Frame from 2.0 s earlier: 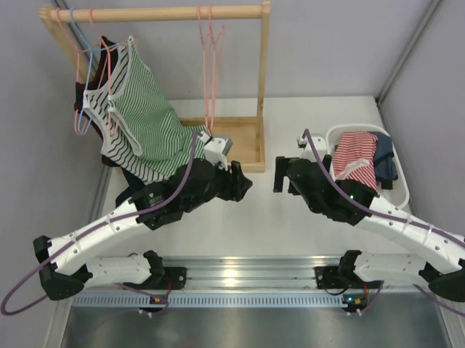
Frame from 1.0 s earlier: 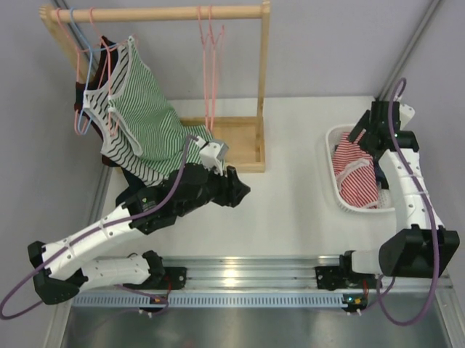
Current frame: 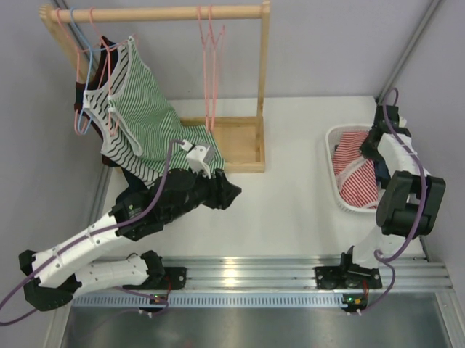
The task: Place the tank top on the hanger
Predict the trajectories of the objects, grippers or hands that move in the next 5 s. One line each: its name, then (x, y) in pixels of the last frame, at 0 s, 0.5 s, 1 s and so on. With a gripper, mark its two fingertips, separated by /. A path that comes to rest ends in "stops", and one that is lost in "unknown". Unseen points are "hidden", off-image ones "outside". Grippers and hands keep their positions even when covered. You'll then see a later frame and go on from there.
red-and-white striped tank top: (357, 168) (363, 163) (342, 147) (301, 171) (291, 179) (291, 176) (292, 175) (292, 175) (292, 175) (294, 173) (294, 171)
robot's left gripper: (226, 184)/(240, 189) (228, 185)/(241, 190) (230, 186)/(243, 191) (222, 182)/(235, 185) (229, 201)/(243, 205) (251, 200)/(264, 206) (253, 193)/(266, 201) (259, 193)/(264, 196) (261, 191)/(261, 191) (258, 183)/(258, 183) (252, 180)/(252, 180)
robot's right gripper: (366, 157)/(367, 158) (381, 123)/(382, 123) (354, 87)/(355, 88) (261, 160)/(262, 160) (264, 176)/(280, 175) (291, 216)/(301, 216) (287, 217)/(299, 218) (291, 213)/(302, 214) (288, 206)/(302, 207) (294, 203)/(301, 204) (300, 193)/(301, 193)

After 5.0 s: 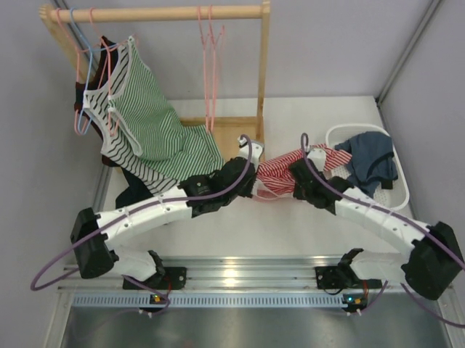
red-and-white striped tank top: (294, 170) (275, 171) (258, 176) (252, 212) stops
robot's left gripper: (251, 179)/(251, 179) (237, 159)/(237, 159) (216, 128)/(216, 128) (224, 204)/(224, 204) (233, 201)/(237, 202) (229, 205)/(238, 208) (225, 208)/(231, 213) (200, 98)/(213, 97) (192, 77)/(204, 75) (190, 74)/(202, 72) (194, 71)/(205, 70)
robot's right gripper: (300, 189)/(301, 189) (307, 149)/(308, 149) (307, 113)/(308, 113) (292, 191)/(293, 191) (282, 195)/(285, 195) (276, 191)/(295, 191) (277, 185)/(298, 186) (277, 179)/(298, 178) (274, 180)/(295, 179) stops

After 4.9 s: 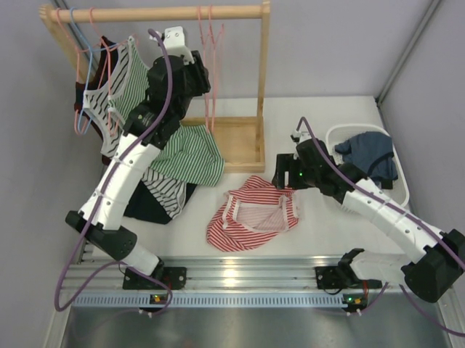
pink wire hanger: (206, 72) (206, 72) (206, 72) (205, 72) (203, 71) (199, 70) (189, 69) (178, 89) (168, 140) (179, 182) (193, 199)
robot's left gripper: (193, 72)/(205, 70) (199, 74)/(209, 73) (202, 73)/(211, 73) (206, 70)/(213, 70) (204, 72)/(206, 72) (198, 67)/(199, 67) (189, 67)/(189, 67) (180, 79)/(181, 79) (162, 139)/(162, 140) (180, 182)/(180, 182) (194, 198)/(194, 198)
robot's right gripper: (274, 181)/(294, 180) (274, 182)/(294, 181) (274, 183)/(294, 182) (275, 183)/(295, 182) (275, 183)/(295, 181) (276, 183)/(295, 182) (275, 184)/(296, 181) (275, 183)/(297, 181) (278, 185)/(299, 183) (281, 186)/(304, 184) (287, 190)/(302, 189)

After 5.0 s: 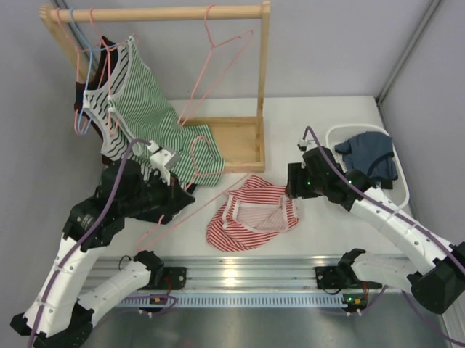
pink wire hanger: (193, 199) (212, 207) (226, 211) (228, 211) (237, 210) (246, 210) (255, 210) (262, 209) (266, 209) stops
robot's left gripper: (194, 198)/(194, 198) (212, 208)/(213, 208) (219, 213)/(219, 214) (223, 214)/(223, 214) (229, 216)/(230, 216) (238, 214)/(238, 214) (250, 215)/(250, 215) (260, 214)/(260, 215) (266, 212)/(266, 212) (269, 210)/(269, 210) (271, 211)/(271, 211)
robot's right gripper: (287, 190)/(302, 189) (287, 203)/(297, 202) (283, 202)/(292, 201) (285, 197)/(292, 196) (287, 192)/(289, 192) (287, 192)/(288, 192) (287, 192)/(288, 191) (287, 191)/(289, 191) (282, 192)/(293, 191) (274, 187)/(285, 184) (268, 183)/(276, 181)

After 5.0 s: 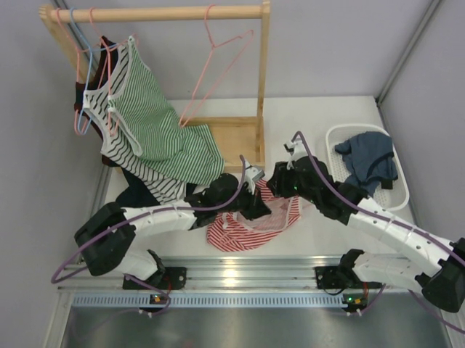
robot's left gripper: (271, 211)/(271, 211) (272, 210)/(272, 210) (271, 208)/(274, 210) (251, 191)/(261, 196) (215, 197)/(228, 199) (220, 201)/(230, 203) (232, 205)/(232, 205) (222, 205)/(222, 205) (216, 215)/(216, 215) (217, 221)/(217, 221) (222, 213)/(222, 213)
robot's right gripper: (268, 183)/(276, 181) (270, 186)/(274, 185) (274, 186)/(277, 185) (276, 187)/(278, 187) (277, 186)/(279, 186) (278, 186)/(280, 186) (279, 186)/(281, 186) (282, 183)/(284, 183) (284, 182)/(287, 182) stops

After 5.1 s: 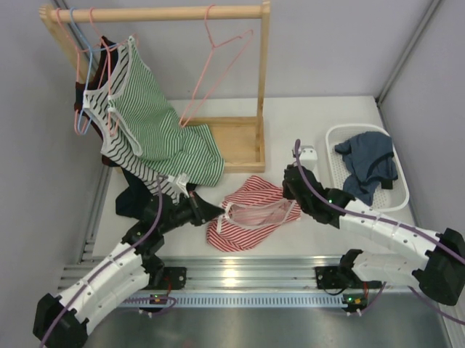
red-and-white striped tank top: (251, 214) (251, 214) (251, 214) (251, 214) (251, 214) (251, 214) (251, 214) (248, 213) (241, 207) (231, 187) (217, 175)
pink wire hanger: (266, 205) (263, 202) (259, 200) (256, 199) (254, 198) (254, 198) (254, 198) (249, 195) (226, 191) (199, 173) (183, 152)
robot's left gripper: (224, 210)/(224, 210) (236, 198)/(236, 198) (234, 194)/(238, 194) (221, 193)/(233, 195) (228, 195)/(239, 203) (232, 199)/(242, 208) (241, 206)/(242, 207) (235, 206)/(235, 207) (216, 203)/(216, 203) (195, 194)/(195, 194) (182, 172)/(183, 172)
robot's right gripper: (285, 182)/(287, 182) (279, 177)/(282, 177) (271, 174)/(274, 174) (268, 175)/(271, 175) (267, 175)/(270, 175) (267, 175)/(270, 175) (267, 175)/(269, 175) (257, 174)/(277, 170) (259, 163)/(287, 159) (268, 159)/(297, 157) (272, 158)/(301, 156)

